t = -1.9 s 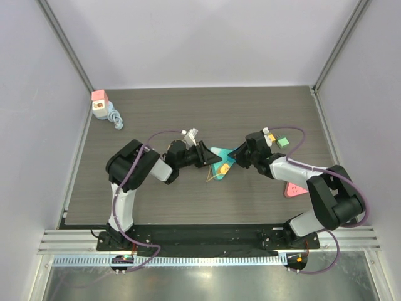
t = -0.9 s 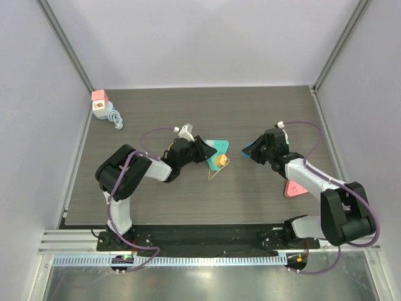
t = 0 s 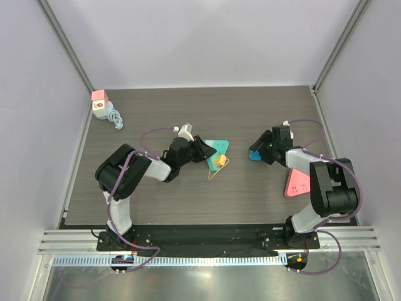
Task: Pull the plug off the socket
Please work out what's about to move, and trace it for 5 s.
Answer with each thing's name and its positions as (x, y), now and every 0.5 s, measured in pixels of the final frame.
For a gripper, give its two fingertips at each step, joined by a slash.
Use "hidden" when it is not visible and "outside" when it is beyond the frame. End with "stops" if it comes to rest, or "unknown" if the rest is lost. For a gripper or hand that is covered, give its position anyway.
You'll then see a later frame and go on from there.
teal triangular socket: (216, 153) (216, 153) (216, 153) (215, 152) (214, 152) (214, 151) (214, 151) (217, 152) (219, 153) (217, 153) (217, 144)
orange charger plug with yellow cable: (221, 161) (221, 161) (221, 161) (220, 160) (219, 160) (218, 160) (218, 159) (222, 160) (227, 159) (244, 152) (253, 162)
robot's right gripper: (251, 148)/(260, 156) (257, 147)/(273, 158) (229, 152)/(245, 158) (216, 161)/(227, 164) (215, 159)/(223, 162) (214, 159)/(221, 161) (215, 158)/(222, 161) (219, 159)/(226, 162) (225, 158)/(231, 161) (240, 151)/(246, 155) (253, 164)/(259, 168)

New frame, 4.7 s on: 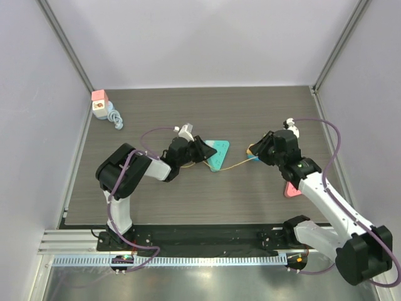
teal triangular socket: (217, 153) (217, 139) (209, 138) (196, 142) (199, 148) (201, 141) (200, 122) (189, 103) stops
orange charger plug with yellow cable: (253, 150) (254, 169) (252, 167) (242, 162) (243, 164) (246, 163) stops
robot's left gripper: (211, 151)/(215, 150) (212, 139)/(217, 138) (205, 137)/(210, 136) (192, 141)/(197, 140) (194, 147)/(199, 146) (197, 142)/(202, 139) (197, 118)/(201, 115) (182, 107)/(191, 98) (157, 112)/(173, 104) (125, 125)/(142, 116) (120, 128)/(136, 122)
robot's right gripper: (251, 148)/(257, 152) (252, 167)/(258, 171) (251, 165)/(257, 168) (241, 160)/(246, 163) (238, 162)/(254, 169) (258, 152)/(278, 161) (263, 154)/(283, 162) (255, 158)/(275, 164) (231, 159)/(248, 164) (170, 160)/(186, 159) (165, 167)/(181, 165)

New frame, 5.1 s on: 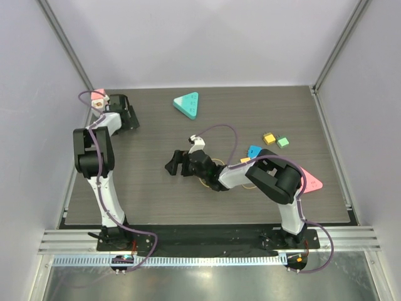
round light-blue socket with coiled cord: (103, 110) (103, 110) (103, 109) (104, 110) (129, 123) (141, 145) (145, 150) (145, 150) (145, 150) (146, 150) (150, 150)
white cube plug: (99, 107) (99, 107) (98, 106) (100, 107) (123, 119) (137, 141) hidden (141, 150) (141, 150) (142, 151) (146, 152)
pink cube plug: (98, 96) (98, 96) (98, 96) (100, 96) (127, 108) (139, 130) (143, 135) (143, 135) (143, 135) hidden hidden
robot's left gripper: (119, 132)/(134, 127) (110, 129)/(127, 124) (113, 126)/(125, 123) (114, 127)/(121, 125) (137, 142)/(144, 139) (154, 167)/(161, 163) (139, 165)/(159, 155) (128, 159)/(148, 151) (131, 150)/(152, 145) (133, 149)/(151, 145) (140, 153)/(152, 150)
robot's right gripper: (167, 166)/(183, 164) (169, 164)/(185, 163) (169, 164)/(184, 164) (167, 164)/(183, 163) (170, 165)/(185, 164) (176, 167)/(191, 167) (176, 168)/(190, 167) (175, 168)/(190, 168) (174, 168)/(188, 168) (171, 167)/(186, 167) (169, 166)/(183, 165)

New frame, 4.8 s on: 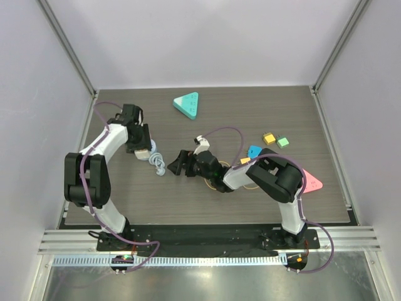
round light-blue socket with coiled cord: (146, 149) (157, 151) (161, 156) (164, 159) (164, 159) (160, 156) (158, 155) (154, 156) (159, 157) (165, 159) (169, 161)
white cube plug: (142, 152) (152, 153) (157, 158) (159, 162) (159, 162) (157, 160) (155, 158) (151, 157) (156, 159) (163, 162) (168, 163)
pink cube plug: hidden (155, 139) (160, 144) (162, 147) (163, 146) (158, 145) hidden hidden hidden (163, 145) (168, 147)
robot's left gripper: (139, 152)/(150, 150) (148, 153)/(161, 152) (152, 159)/(165, 158) (155, 162)/(167, 162) (156, 162)/(168, 161) (154, 161)/(166, 160) (153, 158)/(165, 157) (149, 157)/(162, 155) (153, 159)/(165, 157) (159, 162)/(172, 159) (163, 159)/(179, 156)
robot's right gripper: (169, 166)/(183, 166) (175, 162)/(186, 164) (176, 162)/(183, 163) (171, 162)/(177, 163) (170, 161)/(176, 162) (168, 158)/(173, 159) (166, 156)/(171, 157) (161, 151)/(167, 153) (166, 152)/(173, 154) (173, 155)/(183, 156) (178, 159)/(190, 160)

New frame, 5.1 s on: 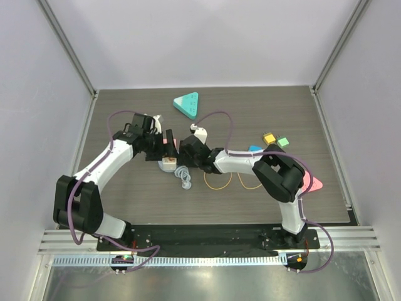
white cube plug: (169, 163) (170, 163) (170, 163) (170, 163) (167, 163) (166, 163) (167, 163) (164, 162) (164, 162) (163, 156) (157, 158)
robot's left gripper: (164, 159)/(179, 156) (164, 159)/(179, 158) (166, 162)/(181, 161) (166, 161)/(178, 161) (163, 160)/(174, 160) (162, 162)/(175, 162) (163, 163)/(176, 164) (161, 160)/(173, 161) (160, 161)/(173, 161) (161, 157)/(173, 156) (152, 157)/(165, 155)
robot's right gripper: (178, 160)/(190, 161) (184, 161)/(195, 164) (184, 158)/(194, 161) (182, 160)/(190, 163) (182, 159)/(187, 163) (181, 160)/(185, 163) (181, 161)/(186, 165) (176, 159)/(182, 163) (173, 159)/(176, 163) (173, 160)/(176, 162) (171, 152)/(175, 155)

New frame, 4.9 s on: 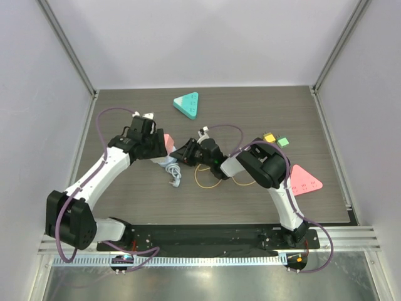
white cube plug: (157, 155) (153, 175) (152, 187) (153, 186) (150, 187) (147, 187) stops
pink cube plug: (165, 143) (166, 140) (166, 140) (167, 141) (167, 141) (167, 142) (165, 144) (164, 146) (160, 145) (156, 143) (155, 142)
robot's left gripper: (153, 155)/(166, 153) (145, 179)/(157, 173) (148, 190)/(159, 182) (145, 183)/(161, 171) (139, 156)/(157, 146) (149, 137)/(168, 131) (153, 142)/(172, 137) (161, 147)/(173, 144) (157, 144)/(169, 142) (155, 145)/(167, 142) (152, 143)/(163, 138)
robot's right gripper: (172, 155)/(175, 157) (172, 150)/(176, 152) (175, 152)/(178, 154) (174, 153)/(178, 155) (174, 153)/(177, 155) (174, 154)/(177, 156) (173, 155)/(176, 156) (174, 155)/(177, 157) (169, 153)/(173, 155) (166, 153)/(171, 155) (165, 150)/(170, 152)

